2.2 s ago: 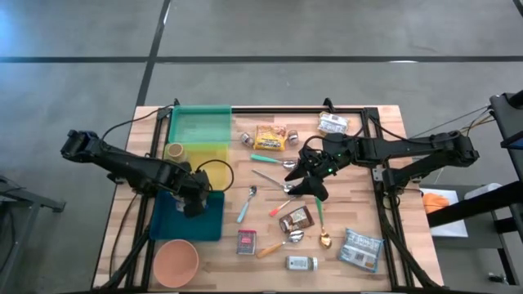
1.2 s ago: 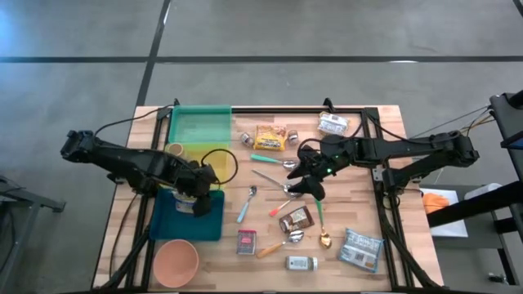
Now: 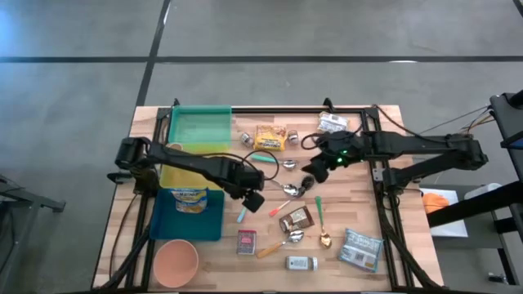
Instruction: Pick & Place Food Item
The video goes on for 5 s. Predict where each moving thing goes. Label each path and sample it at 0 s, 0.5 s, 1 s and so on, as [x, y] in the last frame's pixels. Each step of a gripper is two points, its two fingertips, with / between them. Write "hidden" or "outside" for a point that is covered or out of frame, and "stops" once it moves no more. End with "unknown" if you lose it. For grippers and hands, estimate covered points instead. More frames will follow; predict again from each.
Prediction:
spoon with light blue handle: [247, 204] [247, 204] hidden hidden hidden hidden [257, 212] [257, 211] [257, 211] [262, 208] [268, 203]
robot's left gripper: [241, 195]/[251, 203] [238, 205]/[247, 214] [235, 215]/[243, 224] [241, 217]/[244, 221] [243, 217]/[243, 217] [248, 214]/[249, 216] [253, 204]/[261, 208] [254, 203]/[262, 206] [252, 202]/[259, 204] [258, 202]/[264, 205] [258, 205]/[264, 209]
robot's right gripper: [303, 169]/[311, 161] [318, 151]/[325, 144] [316, 153]/[323, 146] stops

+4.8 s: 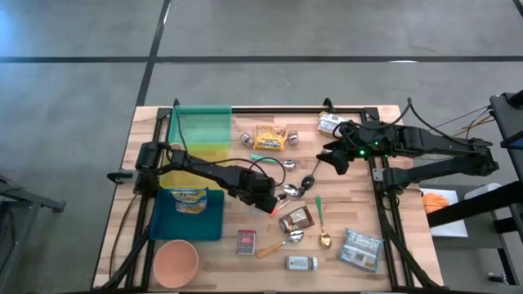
spoon with light blue handle: [268, 203] [268, 201] [267, 200] hidden hidden hidden hidden [209, 131] [208, 134] stops
robot's left gripper: [256, 203]/[262, 206] [257, 207]/[262, 211] [252, 207]/[256, 213] [251, 208]/[252, 209] [251, 205]/[252, 206] [239, 175]/[240, 176] [201, 137]/[202, 138] [191, 139]/[191, 140] stops

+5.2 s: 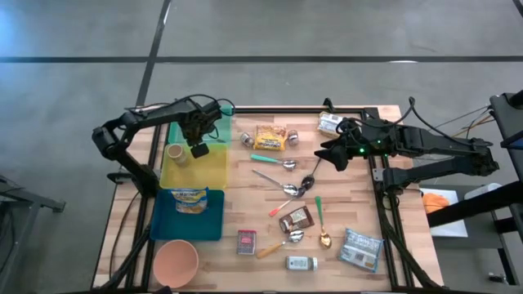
translucent green tray: [200, 125] [203, 129] [205, 132] stops
robot's left gripper: [192, 140]/[193, 142] [192, 140]/[192, 141] [196, 147]/[197, 148] [198, 147]/[199, 148] [199, 148]/[200, 149] [200, 147]/[201, 148] [198, 148]/[201, 151] [197, 143]/[202, 149] [197, 131]/[202, 137] [208, 162]/[211, 168] [224, 169]/[228, 175]
robot's right gripper: [314, 153]/[320, 146] [314, 153]/[320, 146] [314, 153]/[319, 146] [313, 152]/[318, 145] [313, 152]/[318, 146] [313, 152]/[318, 146] [313, 152]/[318, 146] [313, 152]/[318, 146] [312, 152]/[318, 146] [308, 159]/[314, 150] [296, 163]/[303, 155]

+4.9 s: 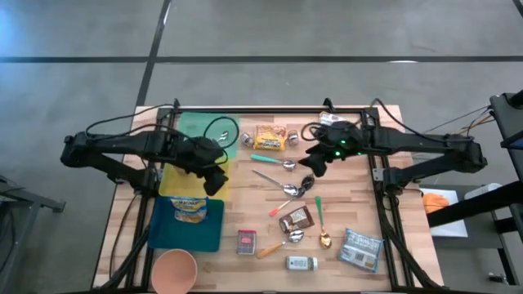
black spoon: [312, 173] [312, 173] [312, 173] [312, 173] [312, 173] [312, 173] [312, 173] [312, 173] [313, 174] [309, 170] [298, 163]
robot's left gripper: [225, 172]/[228, 178] [230, 173]/[234, 179] [235, 172]/[239, 178] [238, 169]/[241, 174] [237, 169]/[240, 175] [237, 168]/[239, 175] [232, 172]/[234, 179] [230, 174]/[232, 181] [229, 174]/[231, 181] [234, 176]/[235, 184] [246, 150]/[251, 152]
robot's right gripper: [298, 162]/[305, 153] [304, 173]/[308, 161] [313, 175]/[317, 163] [306, 168]/[320, 167] [306, 172]/[321, 173] [306, 168]/[320, 172] [307, 170]/[320, 174] [312, 171]/[316, 172] [312, 171]/[313, 171] [308, 170]/[308, 170] [295, 162]/[295, 162]

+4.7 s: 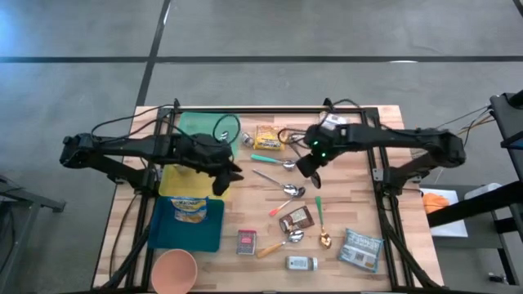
black spoon: [306, 167] [293, 161] [279, 162] [270, 155] [270, 153] [270, 150] [270, 148] [269, 146] stops
robot's left gripper: [243, 169]/[244, 176] [251, 147]/[255, 148] [251, 146]/[254, 145] [251, 146]/[254, 145] [252, 146]/[257, 143] [253, 143]/[259, 140] [255, 141]/[259, 139] stops
robot's right gripper: [304, 166]/[304, 166] [294, 166]/[294, 166] [289, 169]/[289, 169] [281, 160]/[281, 159] [280, 157]/[280, 157] [275, 151]/[275, 150] [270, 150]/[270, 150] stops

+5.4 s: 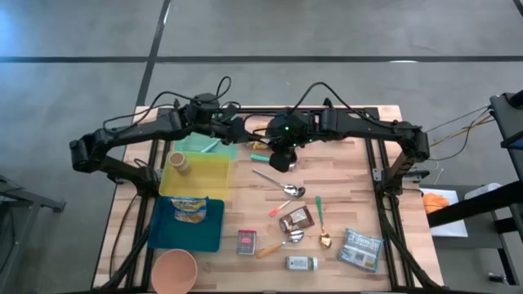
spoon with light blue handle: [215, 142] [215, 142] [215, 142] [215, 142] [218, 140] [220, 139] [222, 140] [225, 136] stops
black spoon: [267, 144] [256, 130] [213, 116] [212, 126] [212, 131] [212, 132] [212, 134] [210, 134] [208, 131] [207, 128] [211, 133]
robot's left gripper: [258, 138]/[258, 138] [240, 124]/[240, 124] [203, 113]/[203, 113] [205, 122]/[205, 122] [203, 129]/[204, 129] [203, 134]/[204, 134] [202, 137]/[202, 137] [201, 140]/[201, 140] [197, 144]/[197, 144] [199, 137]/[199, 137] [204, 140]/[204, 140]
robot's right gripper: [267, 148]/[268, 146] [270, 146]/[273, 138] [274, 143]/[278, 135] [278, 149]/[281, 141] [278, 151]/[282, 143] [278, 152]/[282, 144] [279, 152]/[282, 144] [280, 156]/[283, 147] [280, 157]/[283, 149] stops

